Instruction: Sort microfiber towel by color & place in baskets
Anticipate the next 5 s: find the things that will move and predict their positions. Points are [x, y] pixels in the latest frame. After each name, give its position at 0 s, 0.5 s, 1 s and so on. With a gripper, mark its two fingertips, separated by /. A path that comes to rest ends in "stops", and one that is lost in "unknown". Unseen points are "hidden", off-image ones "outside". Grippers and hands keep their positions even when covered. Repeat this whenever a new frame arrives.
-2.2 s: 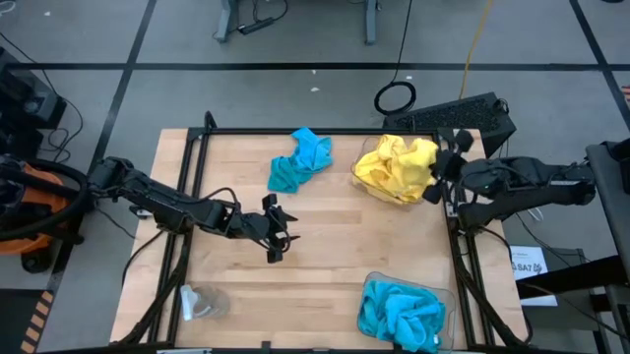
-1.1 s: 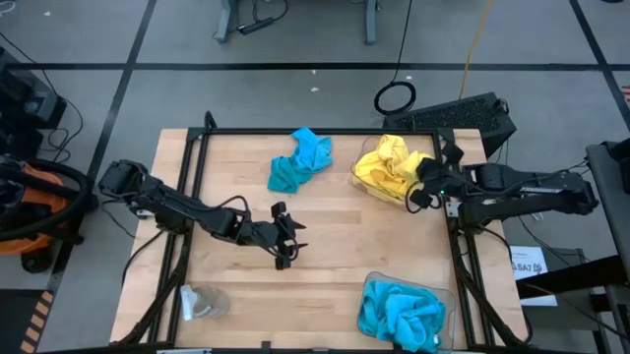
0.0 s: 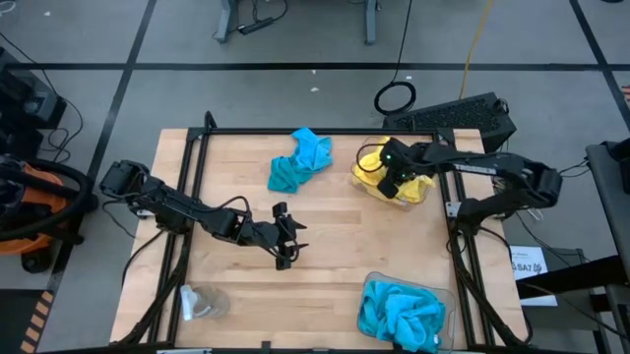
robot's left gripper: [307, 229]/[308, 245] [307, 229]/[308, 245] [307, 230]/[308, 246] [307, 230]/[308, 246] [308, 230]/[309, 246] [309, 224]/[310, 240] [309, 223]/[310, 239] [309, 224]/[310, 240] [309, 222]/[311, 238] [307, 199]/[311, 213] [282, 168]/[291, 179]
robot's right gripper: [392, 175]/[392, 175] [385, 182]/[385, 182] [385, 189]/[391, 181] [401, 189]/[408, 180] [404, 182]/[411, 173] [394, 172]/[396, 169] [386, 175]/[386, 175] [382, 182]/[382, 182] [386, 184]/[389, 180] [395, 183]/[399, 175] [394, 191]/[396, 181]

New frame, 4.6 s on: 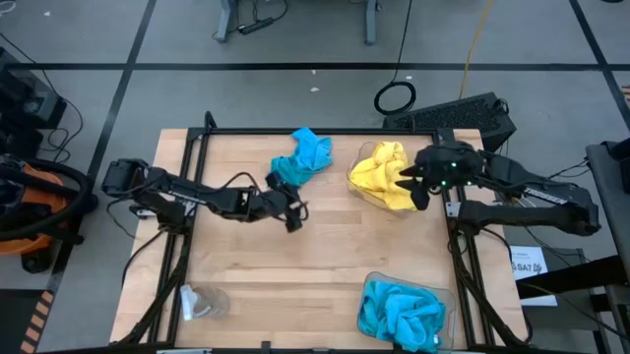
teal microfiber towel: [288, 174] [288, 174] [288, 174] [299, 171] [312, 172] [337, 195] [351, 240] [355, 257] [355, 263] [360, 266] [393, 286]
robot's left gripper: [303, 189]/[309, 204] [279, 166]/[289, 176] [277, 165]/[285, 172] [295, 175]/[295, 175] [306, 163]/[306, 163] [327, 184]/[327, 184] [344, 228]/[344, 228] [353, 246]/[353, 246] [355, 255]/[355, 255] [356, 249]/[355, 253] [345, 254]/[337, 273]
robot's right gripper: [395, 183]/[399, 174] [393, 193]/[395, 183] [390, 204]/[391, 193] [389, 207]/[389, 196] [389, 208]/[389, 197] [387, 221]/[385, 209] [375, 249]/[368, 226] [361, 261]/[353, 236] [354, 264]/[347, 244] [352, 262]/[352, 261] [403, 292]/[403, 292]

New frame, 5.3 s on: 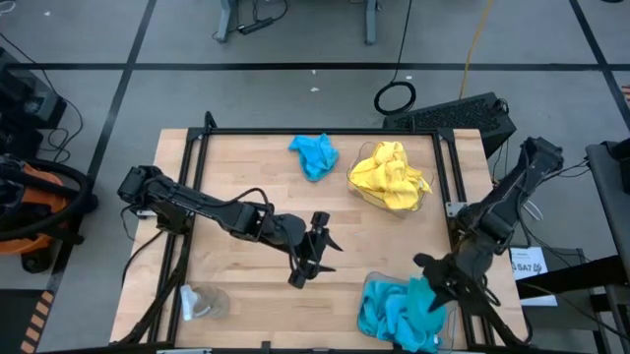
robot's left gripper: [342, 252]/[335, 271] [341, 248]/[335, 267] [341, 248]/[335, 267] [341, 246]/[335, 265] [340, 245]/[335, 264] [339, 244]/[334, 263] [339, 236]/[335, 255] [336, 232]/[332, 250] [336, 233]/[332, 251] [338, 231]/[334, 250] [340, 229]/[337, 247]
robot's right gripper: [427, 310]/[427, 310] [439, 333]/[439, 333] [424, 331]/[424, 331] [424, 335]/[422, 330] [429, 343]/[422, 327] [436, 325]/[432, 311] [441, 323]/[438, 313] [438, 323]/[434, 311] [439, 318]/[438, 315] [428, 333]/[428, 333] [421, 334]/[421, 333]

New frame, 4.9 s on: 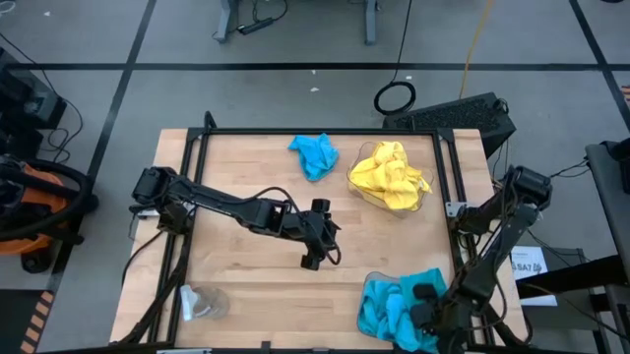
blue microfiber towel: [314, 155] [314, 155] [314, 155] [314, 155] [314, 155] [314, 155] [315, 155] [316, 157] [319, 162] [328, 180] [337, 199]
robot's left gripper: [340, 229]/[337, 247] [340, 229]/[337, 247] [340, 231]/[336, 248] [339, 231]/[336, 249] [333, 206]/[333, 223] [326, 171]/[329, 187] [314, 155]/[320, 167] [311, 161]/[317, 173] [312, 177]/[312, 178] [315, 174]/[316, 175] [326, 203]/[326, 204]
robot's right gripper: [421, 333]/[421, 333] [425, 343]/[422, 336] [433, 338]/[428, 322] [441, 330]/[439, 317] [431, 304]/[430, 292] [417, 294]/[416, 276] [407, 285]/[407, 265] [404, 284]/[404, 265] [402, 285]/[403, 265] [399, 282]/[401, 262] [389, 264]/[393, 245]

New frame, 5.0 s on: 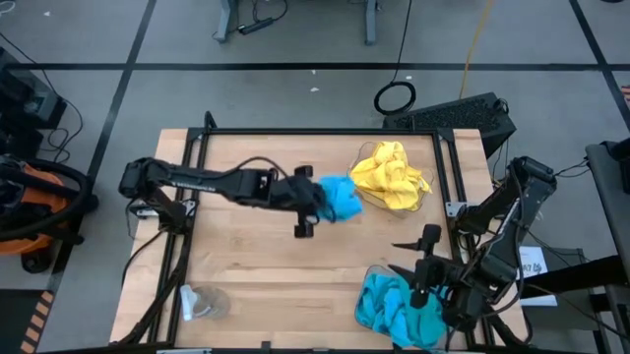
blue microfiber towel: [337, 199] [349, 239] [342, 252] [341, 254] [356, 272] [380, 287] [407, 294] [398, 296] [390, 299] [385, 300] [383, 299]
robot's left gripper: [326, 203]/[326, 204] [337, 242]/[337, 243] [335, 262]/[335, 263] [338, 266]/[337, 267] [344, 265]/[341, 272] [344, 259]/[335, 282] [338, 259]/[328, 281] [334, 257]/[325, 279] [332, 261]/[323, 283] [330, 259]/[321, 281] [327, 257]/[319, 279]
robot's right gripper: [389, 264]/[393, 245] [370, 267]/[372, 248] [352, 266]/[353, 243] [346, 266]/[347, 249] [346, 269]/[346, 266] [389, 308]/[388, 308] [406, 302]/[406, 302] [386, 300]/[386, 300] [375, 306]/[375, 305] [380, 315]/[376, 303] [400, 324]/[391, 306]

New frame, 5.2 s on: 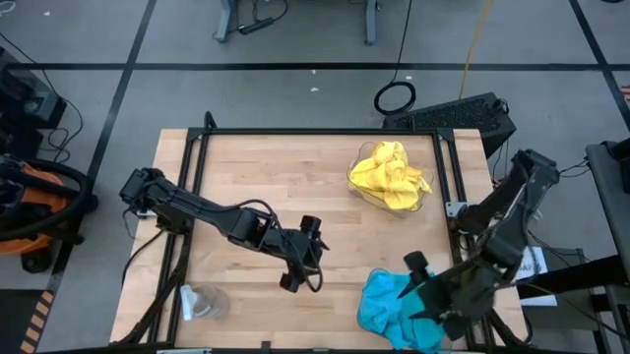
robot's left gripper: [328, 251]/[321, 273] [320, 229]/[313, 252] [290, 194]/[288, 218] [266, 189]/[264, 213] [244, 187]/[244, 209] [235, 186]/[235, 207] [239, 191]/[238, 212] [241, 194]/[239, 215] [246, 203]/[244, 222] [245, 194]/[246, 212] [245, 195]/[246, 212]
robot's right gripper: [408, 319]/[398, 300] [429, 285]/[420, 266] [439, 258]/[430, 239] [440, 249]/[431, 231] [438, 248]/[430, 231] [434, 236]/[428, 219] [424, 247]/[419, 234] [416, 249]/[413, 239] stops

